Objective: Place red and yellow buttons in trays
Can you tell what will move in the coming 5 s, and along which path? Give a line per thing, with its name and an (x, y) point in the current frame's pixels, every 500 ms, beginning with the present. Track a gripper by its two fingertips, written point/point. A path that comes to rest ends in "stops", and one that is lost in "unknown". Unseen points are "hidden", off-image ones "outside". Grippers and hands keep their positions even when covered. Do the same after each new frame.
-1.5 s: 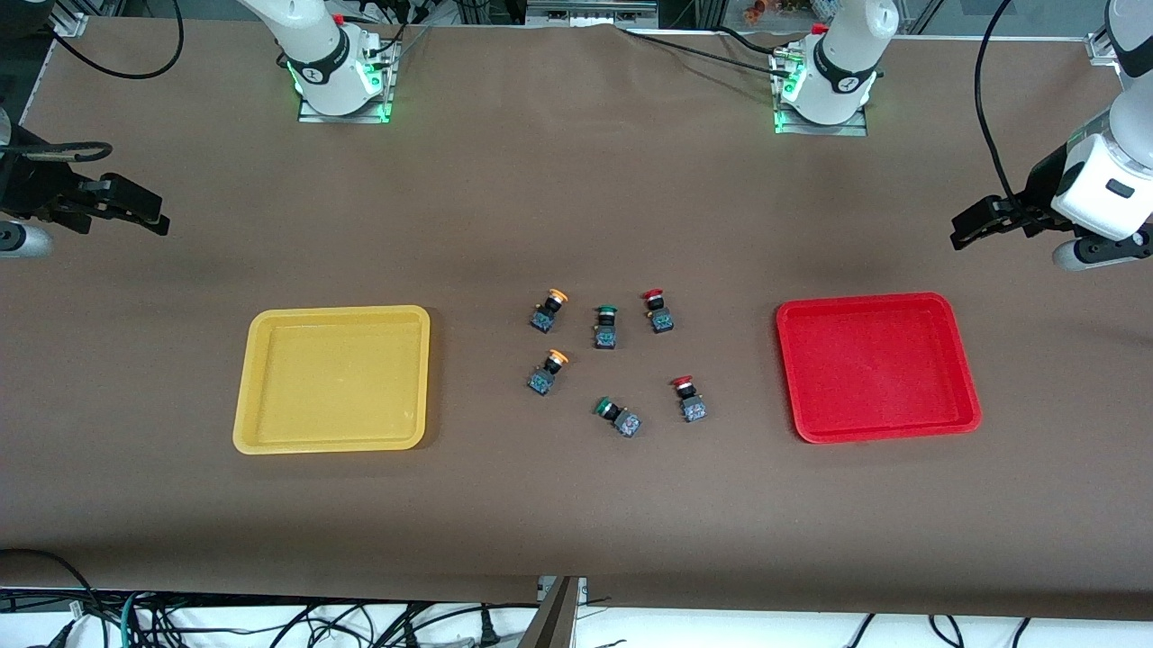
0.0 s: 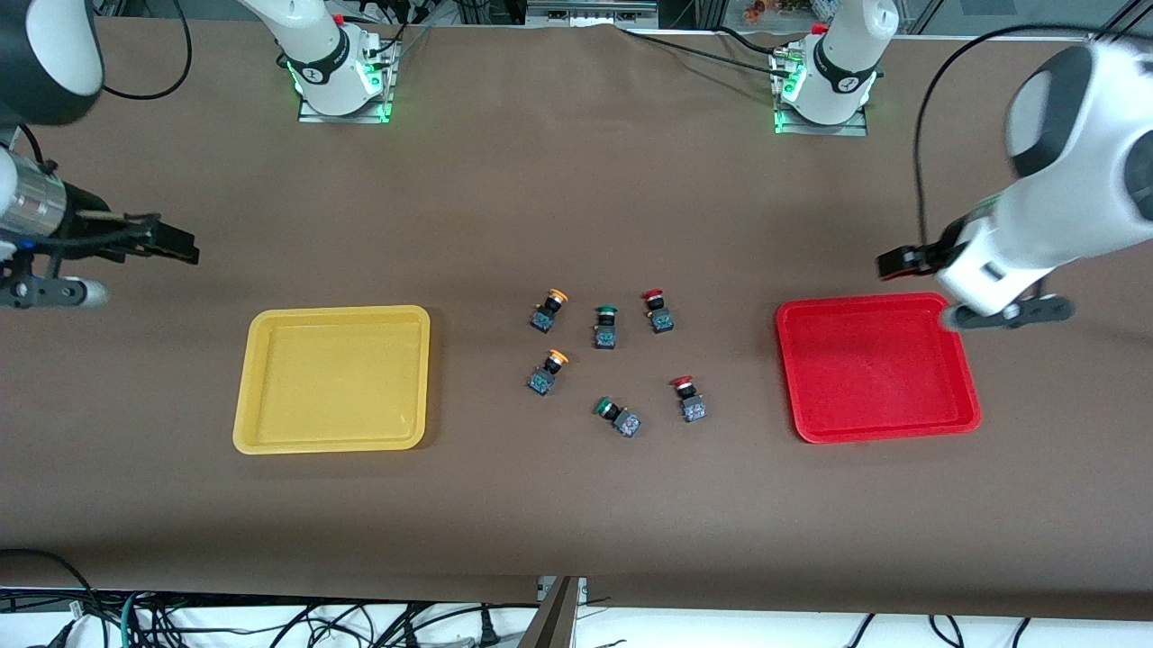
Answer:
yellow push button: (548, 310) (548, 310) (548, 310) (548, 310) (549, 310) (552, 312) (555, 313) (543, 320) (473, 342) (392, 354) (310, 366)
red push button: (688, 398) (688, 398) (688, 398) (688, 398) (707, 396) (774, 390) (829, 378) (818, 369) stops
robot's left gripper: (884, 274)/(948, 268) (774, 341)/(832, 337) (698, 390)/(748, 380) (673, 419)/(717, 407) (684, 419)/(703, 413) (753, 417)/(774, 411) (818, 390)/(839, 389) (805, 377)/(834, 376) (764, 375)/(813, 369) (656, 338)/(703, 331) (632, 327)/(671, 320)
robot's right gripper: (127, 257)/(193, 259) (224, 319)/(284, 327) (369, 354)/(417, 376) (467, 361)/(508, 385) (515, 343)/(556, 365) (515, 319)/(557, 338) (516, 314)/(551, 329) (520, 324)/(540, 330) (424, 370)/(446, 373) (302, 391)/(325, 391) (283, 384)/(310, 383)

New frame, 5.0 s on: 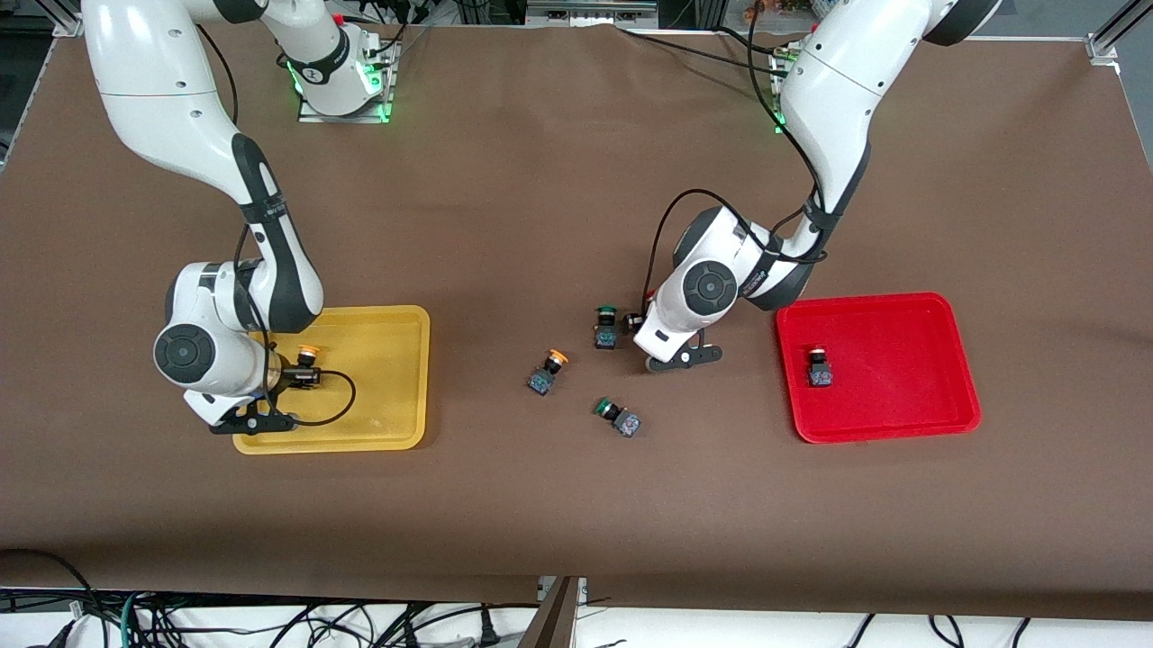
yellow push button: (546, 371) (546, 371) (546, 371) (546, 371) (546, 371) (463, 380) (396, 376) (377, 368) stops
red push button: (658, 310) (670, 312) (782, 327) (900, 359) (873, 377) stops
robot's left gripper: (634, 327)/(670, 320) (660, 329)/(679, 325) (776, 344)/(798, 340) (896, 375)/(916, 375) (863, 388)/(887, 388) (909, 370)/(961, 371) (976, 287)/(1041, 285) (971, 246)/(1042, 244) stops
robot's right gripper: (281, 384)/(310, 384) (323, 396)/(371, 403) (457, 372)/(499, 396) (512, 367)/(550, 393) (530, 370)/(555, 385) (476, 388)/(496, 396) (364, 385)/(386, 386) (364, 368)/(388, 369) (298, 371)/(352, 372) (205, 331)/(269, 329) (118, 227)/(189, 225)

